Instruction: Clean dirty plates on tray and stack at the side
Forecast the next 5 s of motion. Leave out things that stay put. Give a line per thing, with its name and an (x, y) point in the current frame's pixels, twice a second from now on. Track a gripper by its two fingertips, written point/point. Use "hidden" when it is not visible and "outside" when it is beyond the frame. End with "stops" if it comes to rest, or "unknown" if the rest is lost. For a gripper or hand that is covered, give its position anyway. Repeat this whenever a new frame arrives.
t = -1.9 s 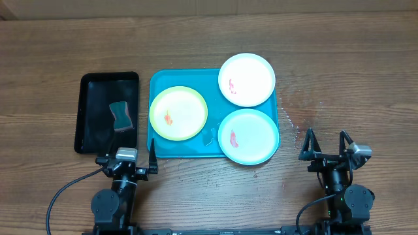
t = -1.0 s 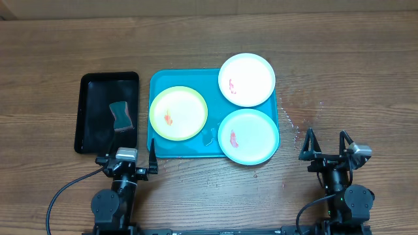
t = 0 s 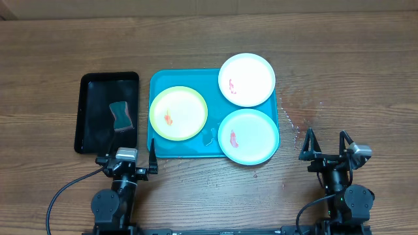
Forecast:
robot's left gripper: (116, 136)/(152, 139) (117, 135)/(155, 142) (97, 129)/(142, 137) (98, 110)/(143, 120) (117, 90)/(157, 99) (139, 92)/(178, 97) (129, 110)/(168, 103) (123, 110)/(155, 103) (108, 101)/(136, 96) (114, 110)/(138, 107) (117, 115)/(135, 111)
robot's right gripper: (309, 130)/(341, 132) (306, 130)/(337, 130) (309, 113)/(343, 111) (295, 92)/(326, 92) (274, 88)/(302, 85) (246, 99)/(267, 97) (215, 102)/(234, 102) (209, 98)/(225, 99) (203, 108)/(219, 108) stops

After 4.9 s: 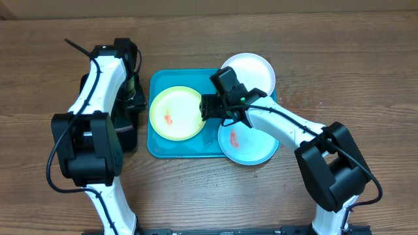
green and pink sponge: (121, 116) (121, 116) (122, 119) (127, 108) (143, 94) (161, 103) (170, 115) (172, 119) (168, 118) (171, 120) (171, 121)
robot's left gripper: (117, 116)/(137, 112) (110, 111)/(124, 108) (123, 116)/(127, 115) (123, 103)/(123, 103) (155, 83)/(155, 83) (164, 99)/(164, 99) (170, 111)/(170, 111) (166, 110)/(166, 110) (170, 125)/(170, 125) (167, 105)/(167, 105) (177, 128)/(177, 128)
robot's right gripper: (202, 108)/(220, 107) (202, 108)/(220, 107) (202, 108)/(220, 107) (203, 108)/(220, 107) (205, 110)/(217, 111) (208, 109)/(209, 109) (208, 110)/(208, 110) (207, 110)/(208, 111) (208, 116)/(208, 116) (208, 118)/(208, 118) (207, 119)/(208, 120)

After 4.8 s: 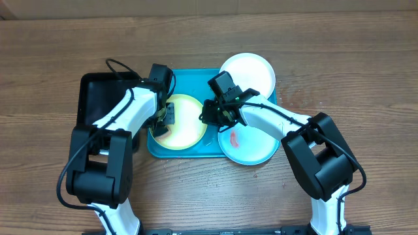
green and pink sponge: (161, 127) (186, 113) (164, 128) (163, 129) (163, 129) (166, 91) (146, 88) (146, 89) (146, 90) stops
yellow plate: (178, 122) (178, 118) (179, 123) (179, 123) (178, 122) (181, 121) (197, 110) (209, 96) (219, 85) (214, 84) (209, 87)
robot's left gripper: (160, 125)/(160, 125) (188, 106)/(188, 106) (165, 125)/(165, 125) (177, 107)/(177, 107) (164, 126)/(165, 126) (167, 85)/(167, 85) (147, 80)/(147, 80) (146, 81)/(146, 81) (147, 82)/(147, 82) stops
robot's right gripper: (207, 119)/(207, 119) (207, 120)/(207, 120) (207, 120)/(207, 120) (207, 120)/(207, 120) (207, 120)/(207, 120) (210, 122)/(210, 122) (225, 103)/(226, 103) (240, 100)/(240, 100) (245, 97)/(245, 97) (246, 96)/(246, 96) (232, 106)/(232, 106)

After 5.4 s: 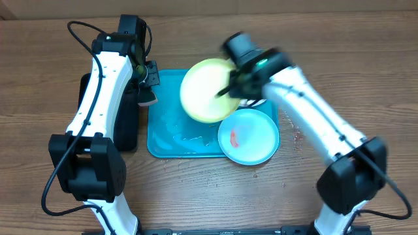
green and pink sponge: (146, 95) (147, 96) (148, 96) (154, 96) (160, 97) (160, 97) (160, 97) (160, 97) (160, 97) (161, 100) (164, 106)
yellow plate: (210, 90) (273, 91) (317, 106) stops
light blue plate: (248, 136) (248, 136) (248, 136) (248, 136) (248, 136) (250, 137) (229, 134) (204, 128) (193, 122) stops
robot's left gripper: (147, 88)/(147, 88) (147, 88)/(147, 88) (148, 88)/(148, 88) (160, 89)/(160, 89) (161, 89)/(161, 89) (161, 89)/(161, 89) (161, 89)/(161, 89) (161, 89)/(161, 89) (161, 89)/(161, 89) (161, 88)/(161, 88) (166, 100)/(166, 100)
robot's right gripper: (243, 93)/(243, 93) (333, 91)/(333, 91) (338, 126)/(338, 126) (328, 110)/(336, 117) (282, 132)/(293, 136) (277, 145)/(284, 147) (276, 148)/(276, 148) (226, 133)/(226, 133) (216, 130)/(222, 131) (212, 119)/(225, 121) (216, 120)/(222, 121)

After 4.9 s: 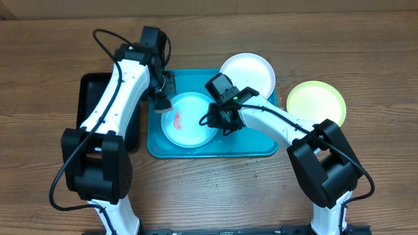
green and pink sponge: (162, 103) (170, 113) (178, 122) (181, 116) (172, 133) (177, 121) (179, 123) (181, 128) (183, 134) (176, 119) (189, 131)
robot's left gripper: (164, 96)/(164, 96) (178, 107)/(178, 107) (186, 117)/(186, 117) (177, 109)/(177, 109) (175, 129)/(175, 129) (181, 111)/(181, 111) (182, 127)/(182, 128) (172, 117)/(172, 117) (189, 129)/(189, 129) (170, 113)/(170, 112) (195, 125)/(195, 125)
robot's right gripper: (214, 121)/(224, 122) (220, 121)/(220, 121) (221, 122)/(221, 122) (220, 123)/(221, 123) (220, 125)/(220, 125) stops

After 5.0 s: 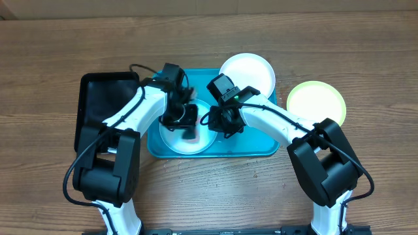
green and pink sponge: (189, 131) (177, 123) (184, 118) (165, 108) (162, 96) stops
light blue plate: (189, 127) (188, 125) (188, 125) (189, 126) (205, 119) (223, 107) (235, 97) (241, 91) (262, 89) (316, 103) (316, 107)
robot's left gripper: (195, 125)/(195, 125) (171, 119)/(171, 119) (193, 116)/(193, 116) (161, 100)/(161, 100) (163, 87)/(164, 87) stops
robot's right gripper: (219, 127)/(219, 127) (219, 127)/(219, 127) (219, 128)/(219, 128) (219, 128)/(219, 128) (236, 115)/(236, 115) (259, 110)/(259, 110) (262, 107)/(262, 107) (263, 103)/(263, 103) (305, 88)/(305, 88) (353, 123)/(353, 123) (323, 113)/(339, 127)

